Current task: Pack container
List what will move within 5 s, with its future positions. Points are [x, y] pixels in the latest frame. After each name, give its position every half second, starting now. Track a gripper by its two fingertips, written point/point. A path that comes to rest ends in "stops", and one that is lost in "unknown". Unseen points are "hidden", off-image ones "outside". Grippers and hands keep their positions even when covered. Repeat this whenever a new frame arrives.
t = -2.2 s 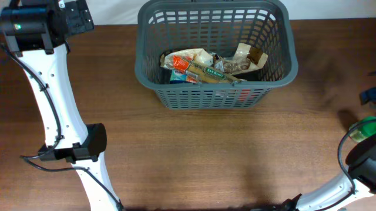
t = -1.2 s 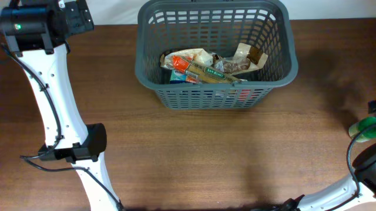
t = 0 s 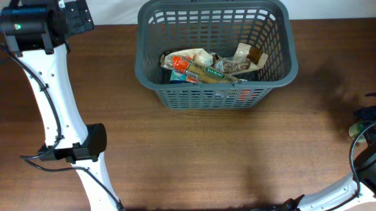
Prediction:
green-lidded jar: [363, 129] [363, 129] [363, 130] [363, 131] [363, 121] [369, 67] hidden hidden hidden [247, 70] [248, 69]
right gripper: [360, 119]/[368, 138] [361, 119]/[368, 138] [360, 120]/[367, 140] [358, 122]/[367, 141] [358, 113]/[366, 131] [363, 59]/[371, 77] outside outside outside [239, 67]/[256, 73] outside

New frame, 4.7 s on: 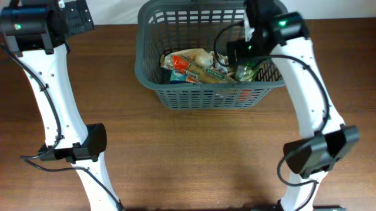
right gripper: [237, 62]/[258, 67] outside outside outside outside outside [277, 123]/[321, 120] [275, 124]/[318, 121] [272, 124]/[313, 123] [269, 125]/[307, 124] [268, 125]/[305, 125]

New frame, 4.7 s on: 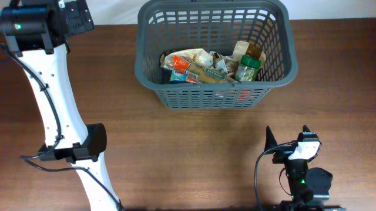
left gripper: outside outside outside outside outside [0, 82]/[35, 64] [47, 104]/[92, 94] [69, 129]/[109, 120] [77, 132]/[116, 124] [85, 135]/[122, 129] [88, 136]/[124, 130]

